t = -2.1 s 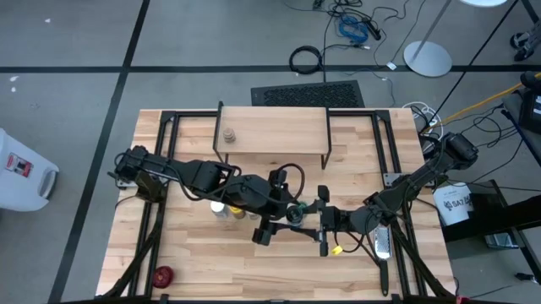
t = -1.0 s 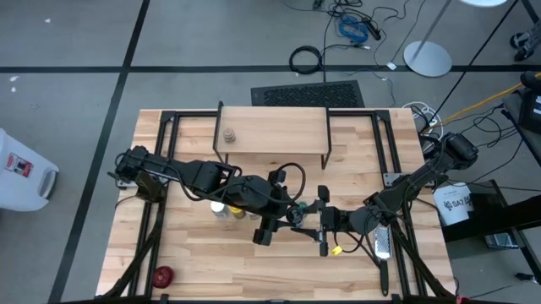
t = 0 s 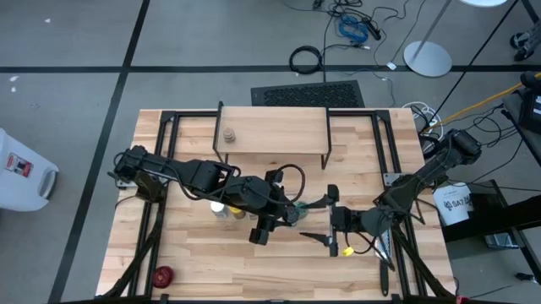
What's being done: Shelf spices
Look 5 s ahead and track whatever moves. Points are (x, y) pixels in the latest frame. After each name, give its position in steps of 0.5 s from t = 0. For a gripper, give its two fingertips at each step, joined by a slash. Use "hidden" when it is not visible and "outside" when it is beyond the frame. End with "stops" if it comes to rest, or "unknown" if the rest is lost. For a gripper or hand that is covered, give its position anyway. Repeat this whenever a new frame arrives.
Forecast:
black-capped spice bottle with blue label: (290, 215) (276, 175) (264, 143) (257, 130) (252, 130) stops
robot's left gripper: (294, 207)/(291, 223) (277, 169)/(275, 185) (264, 128)/(265, 143) (254, 116)/(257, 128) (252, 117)/(254, 127) (248, 117)/(250, 127) (246, 117)/(249, 127) (249, 119)/(251, 129) (244, 120)/(247, 131) (242, 115)/(245, 127) (244, 115)/(247, 127)
robot's right gripper: (300, 232)/(300, 208) (313, 234)/(315, 209) (315, 244)/(315, 220) (315, 247)/(315, 223) stops

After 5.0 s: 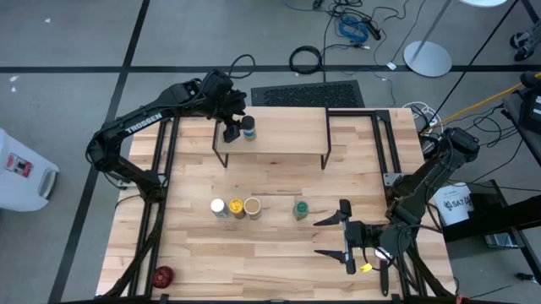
black-capped spice bottle with blue label: (249, 128) (249, 128) (249, 128) (249, 127) (242, 131) (238, 133) stops
robot's left gripper: (244, 115)/(247, 127) (247, 113)/(250, 127) (248, 114)/(251, 129) (248, 116)/(251, 127) (245, 119)/(247, 130) (238, 122)/(241, 133) (239, 122)/(242, 136) (236, 110)/(239, 125) (229, 133)/(229, 150) (230, 172)/(228, 191) (226, 166)/(230, 184)
robot's right gripper: (315, 250)/(314, 225) (315, 250)/(314, 225) (315, 250)/(314, 225) (315, 249)/(314, 225) (315, 249)/(314, 225) (315, 249)/(314, 225) (315, 249)/(314, 225) (315, 249)/(314, 225) (315, 249)/(314, 225) (311, 230)/(314, 209) (300, 218)/(310, 198)

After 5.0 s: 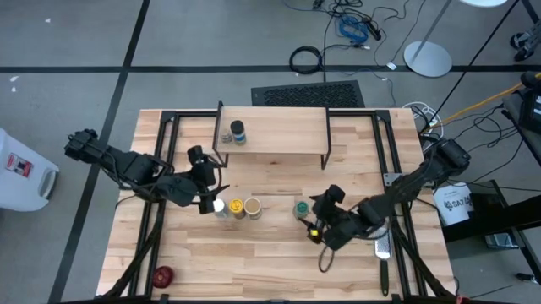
green-capped spice bottle: (300, 210) (300, 210) (301, 210) (301, 210) (298, 198) (291, 179) (284, 160) (274, 143) (264, 134) (259, 134) (259, 134)
robot's left gripper: (226, 166)/(230, 184) (228, 165)/(232, 183) (228, 165)/(232, 184) (228, 165)/(232, 184) (227, 165)/(231, 184) (228, 166)/(231, 185) (222, 157)/(227, 176) (218, 151)/(223, 170) stops
robot's right gripper: (300, 218)/(310, 198) (298, 213)/(309, 194) (294, 215)/(305, 198) (295, 209)/(304, 197) (295, 208)/(302, 198) (291, 203)/(296, 194) (282, 174)/(286, 164) (268, 136)/(271, 124) (260, 135)/(261, 124) (255, 138)/(255, 127) (255, 138)/(255, 127)

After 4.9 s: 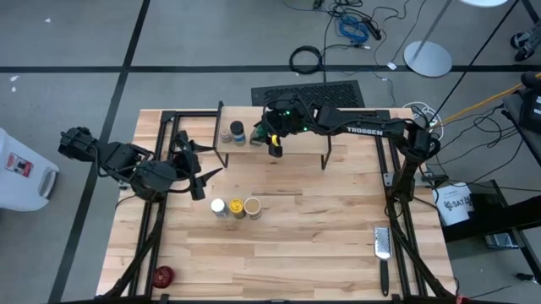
robot's left gripper: (217, 149)/(223, 168) (217, 149)/(223, 168) (217, 149)/(223, 168) (217, 149)/(223, 168) (217, 149)/(223, 168) (217, 149)/(223, 168) (217, 149)/(223, 168) (217, 169)/(219, 188) (217, 197)/(216, 216) stops
robot's right gripper: (255, 138)/(255, 127) (255, 138)/(255, 125) (252, 136)/(252, 122) (253, 126)/(254, 111) (266, 142)/(268, 129) (262, 140)/(263, 132) (262, 139)/(263, 133) (280, 177)/(280, 170) (281, 219)/(279, 211) (289, 241)/(287, 233) (290, 242)/(287, 234)

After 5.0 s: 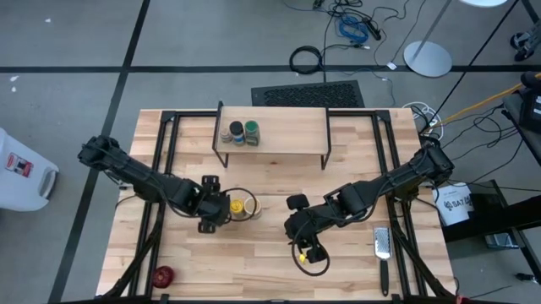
white-capped spice bottle: hidden hidden hidden (226, 198) (237, 188) (244, 186) (245, 188) (245, 188) (250, 176) (257, 159) (265, 140)
robot's left gripper: (220, 195)/(219, 214) (220, 200)/(218, 213) (212, 201)/(211, 213) (221, 187)/(220, 201) (230, 176)/(230, 191) (240, 176)/(240, 190) (241, 180)/(241, 194) (242, 179)/(240, 193) (242, 157)/(244, 180) (220, 136)/(226, 159) (223, 141)/(229, 163)
robot's right gripper: (290, 242)/(287, 234) (290, 242)/(287, 234) (281, 222)/(280, 214) (268, 210)/(268, 201) (247, 203)/(249, 183) (244, 197)/(247, 175) (243, 197)/(245, 178) (243, 195)/(244, 183) (248, 191)/(249, 179) (262, 167)/(262, 154) (264, 149)/(264, 137)

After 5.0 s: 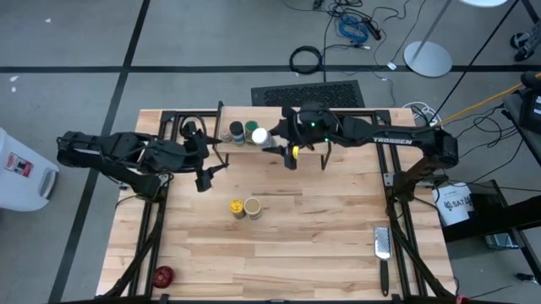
white-capped spice bottle: (265, 140) (269, 135) (270, 132) (271, 131) (273, 130) (277, 130) (281, 130) stops
robot's left gripper: (223, 141)/(229, 163) (224, 141)/(230, 163) (226, 140)/(232, 163) (226, 140)/(232, 163) (226, 140)/(232, 163) (226, 140)/(232, 163) (227, 142)/(232, 165) (231, 160)/(234, 182) (230, 176)/(232, 196) (235, 178)/(237, 198) (235, 178)/(237, 198)
robot's right gripper: (264, 149)/(264, 137) (269, 141)/(270, 130) (269, 139)/(271, 129) (271, 137)/(273, 127) (272, 137)/(273, 127) (274, 137)/(275, 126) (275, 138)/(276, 125) (282, 137)/(283, 124) (294, 138)/(296, 124) (280, 156)/(281, 145) (280, 148)/(281, 143)

